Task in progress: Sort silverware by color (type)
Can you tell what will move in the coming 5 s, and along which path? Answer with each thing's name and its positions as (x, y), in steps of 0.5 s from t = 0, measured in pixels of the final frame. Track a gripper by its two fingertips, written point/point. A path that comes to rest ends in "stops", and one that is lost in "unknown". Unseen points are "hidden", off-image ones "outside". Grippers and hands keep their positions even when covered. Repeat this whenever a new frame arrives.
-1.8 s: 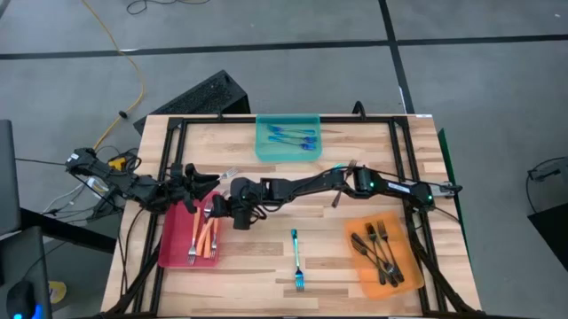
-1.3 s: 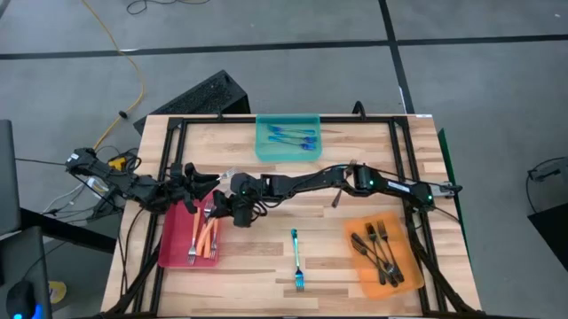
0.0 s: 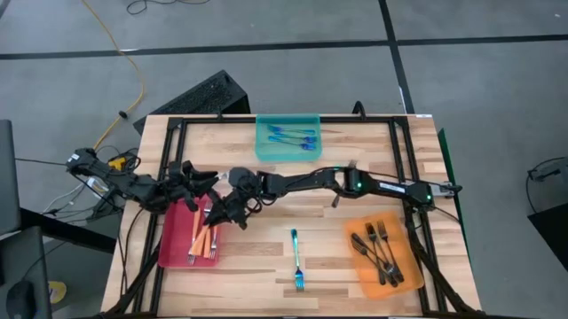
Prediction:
orange-handled fork: (204, 229) (205, 228) (206, 227) (204, 224) (202, 222) (201, 224) (198, 233) (193, 243) stops
robot's left gripper: (217, 174)/(218, 178) (217, 175)/(217, 179) (217, 175)/(217, 179) (217, 175)/(217, 179) (217, 175)/(217, 179) (217, 175)/(217, 179) (217, 174)/(217, 179) (215, 173)/(215, 177) (207, 166)/(205, 170) (202, 165)/(199, 169) (209, 165)/(208, 168)
robot's right gripper: (206, 227)/(204, 225) (209, 228)/(207, 226) (211, 225)/(209, 224) (206, 218)/(204, 217) (207, 219)/(204, 217) (208, 219)/(201, 216) (208, 219)/(201, 216) (201, 216)/(195, 210) (212, 208)/(206, 198) (218, 174)/(217, 163) (215, 180)/(214, 169)

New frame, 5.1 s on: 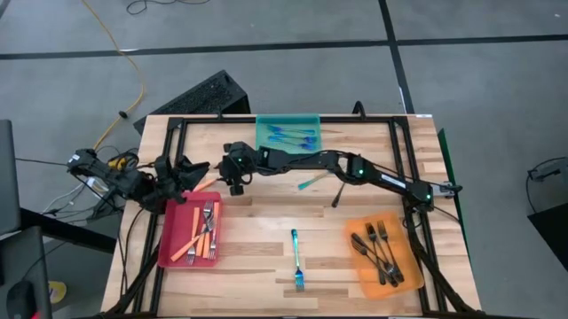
orange-handled fork: (213, 181) (213, 181) (213, 181) (219, 183) (248, 191) (257, 193) (265, 195) stops
robot's right gripper: (216, 178)/(215, 168) (215, 174)/(215, 164) (223, 180)/(222, 172) (238, 187)/(239, 181) (267, 195)/(269, 190) (281, 196)/(281, 189) (309, 181)/(310, 174) (357, 177)/(359, 170) (336, 189)/(337, 177) (324, 182)/(321, 173) (323, 181)/(321, 173)

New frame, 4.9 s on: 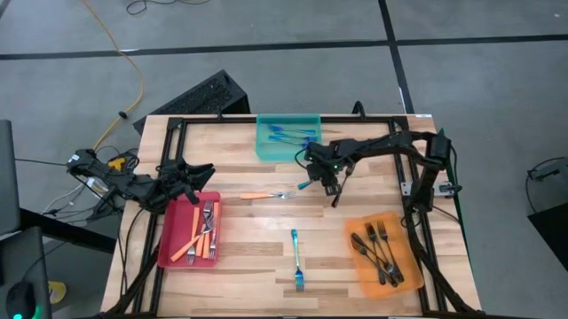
iridescent blue fork: (320, 177) (320, 177) (319, 177) (317, 179) (304, 178) (291, 161) (278, 140) (273, 121) (274, 123) (285, 124) (288, 132)
robot's right gripper: (323, 181)/(320, 172) (323, 179)/(323, 175) (322, 177)/(322, 176) (318, 180)/(319, 179) (305, 180)/(305, 179) (280, 171)/(280, 170) (266, 147)/(266, 146) (268, 121)/(268, 119) (268, 125)/(269, 124) (283, 124)/(283, 123) (287, 132)/(287, 132)

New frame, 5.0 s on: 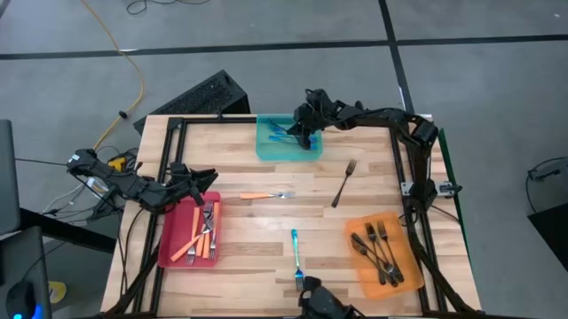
iridescent blue fork: (288, 132) (287, 133) (288, 138) (288, 140) stops
robot's right gripper: (287, 132)/(287, 132) (288, 134)/(288, 133) (289, 140)/(289, 140) (287, 141)/(287, 140) (290, 144)/(290, 141) (291, 142)/(292, 136) (294, 126)/(295, 120) (320, 137)/(321, 129) (337, 160)/(338, 153) (339, 192)/(338, 184) (322, 222)/(320, 213)

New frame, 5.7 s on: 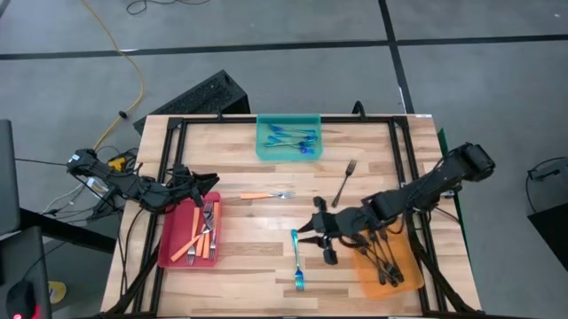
robot's right gripper: (298, 241)/(297, 232) (288, 252)/(287, 244) (295, 257)/(294, 249) (302, 257)/(301, 249) (307, 256)/(307, 248) (308, 253)/(308, 245) (309, 256)/(308, 248) (303, 268)/(301, 260) (303, 261)/(301, 253) (305, 255)/(303, 247) (306, 235)/(306, 225)

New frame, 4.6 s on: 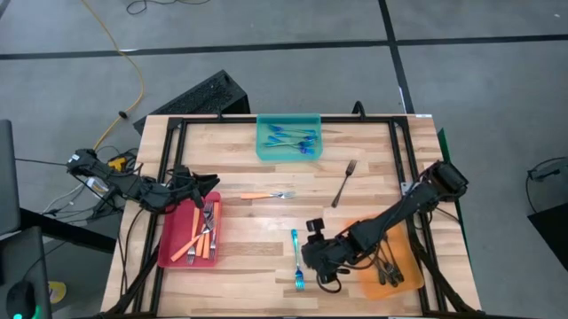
black fork: (344, 183) (344, 183) (344, 183) (344, 183) (344, 183) (343, 185) (345, 183) (350, 176) (357, 173) (367, 196) (376, 238)
robot's right gripper: (305, 257)/(303, 248) (312, 221)/(314, 212) (350, 179)/(355, 174) (347, 179)/(354, 176) (342, 182)/(350, 180) (343, 183)/(346, 183) (344, 183)/(345, 183) (348, 173)/(348, 173) (353, 167)/(354, 167) (363, 191)/(363, 191) (371, 236)/(372, 236)

